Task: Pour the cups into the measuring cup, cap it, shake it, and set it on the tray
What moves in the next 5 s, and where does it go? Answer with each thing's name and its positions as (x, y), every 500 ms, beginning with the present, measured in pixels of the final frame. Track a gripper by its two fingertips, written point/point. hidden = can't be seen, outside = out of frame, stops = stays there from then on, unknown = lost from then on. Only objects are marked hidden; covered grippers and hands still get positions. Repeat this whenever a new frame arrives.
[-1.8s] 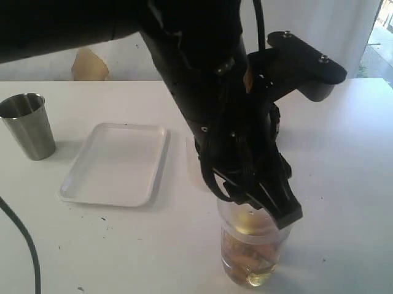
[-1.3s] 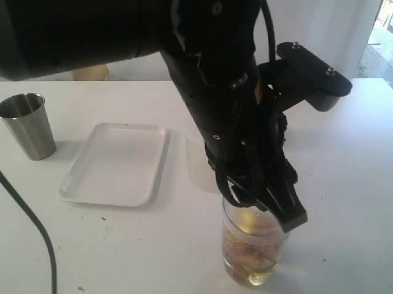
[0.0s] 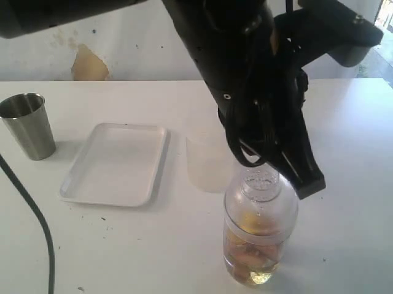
robot's left gripper: (277, 155)/(279, 158) (276, 165)/(276, 165) (274, 175)/(274, 175) (266, 183)/(266, 183) (259, 169)/(259, 169) (276, 122)/(276, 123) (219, 95)/(219, 95) (121, 199)/(121, 199) (116, 217)/(116, 217) (81, 145)/(81, 145) outside

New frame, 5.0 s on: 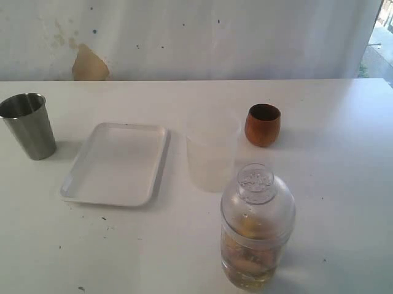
robot's right gripper: outside outside outside outside outside outside outside outside (312, 118)/(347, 117) (273, 161)/(305, 144) (251, 144)/(282, 126)

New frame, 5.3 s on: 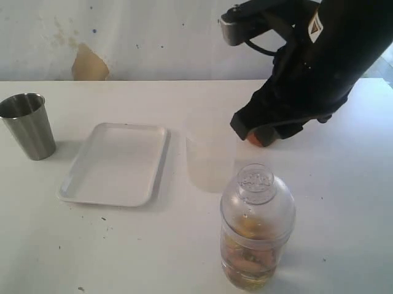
robot's right gripper: (258, 140)/(285, 124) (238, 137)/(246, 133) outside (227, 95)/(258, 72) (188, 149)/(220, 118) (240, 185)/(277, 149) (235, 206)/(271, 170) (241, 202)/(265, 176) (242, 199)/(267, 174) (244, 198)/(269, 171) (244, 194)/(271, 170)

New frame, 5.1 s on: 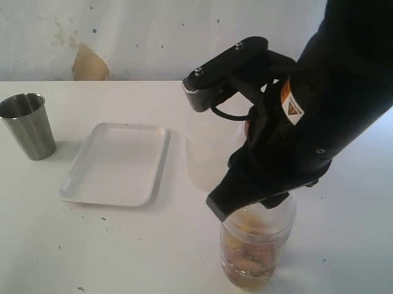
robot's right gripper: (244, 194)/(271, 170) (242, 191)/(271, 170) (249, 192)/(279, 172) (246, 186)/(277, 166) (246, 201)/(278, 182) (251, 204)/(281, 185) (249, 206)/(280, 187) (247, 205)/(289, 176) (264, 166)/(266, 164) (257, 164)/(257, 164) (254, 167)/(254, 167)

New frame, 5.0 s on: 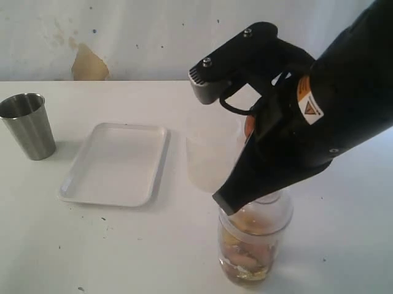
robot's right gripper: (254, 167)/(254, 167) (256, 185)/(256, 185) (250, 195)/(250, 195) (245, 177)/(260, 161) (231, 127)/(287, 80) (228, 120)/(296, 67) (249, 279)/(296, 221) outside/(303, 242) outside/(283, 241) (234, 265)/(286, 220) (231, 264)/(282, 220)

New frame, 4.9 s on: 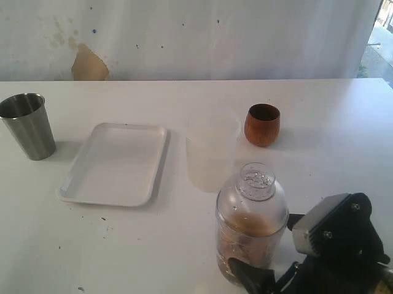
clear measuring cup with amber liquid: (249, 240) (249, 240) (249, 240) (248, 234) (246, 228) (254, 167) (246, 127) (232, 115) (262, 85) (284, 80) (307, 75)
clear domed strainer lid: (252, 204) (252, 204) (252, 204) (252, 197) (251, 190) (266, 118) (255, 64) (237, 42) (274, 12) (291, 10) (308, 7)
robot's right gripper: (232, 266)/(284, 222) (225, 256)/(276, 214) (217, 245)/(268, 207) (215, 235)/(262, 200) (211, 228)/(254, 200) (210, 160)/(260, 137) (204, 115)/(257, 95) (207, 104)/(260, 84) (193, 80)/(248, 56) (251, 55)/(308, 47) (275, 38)/(335, 20)

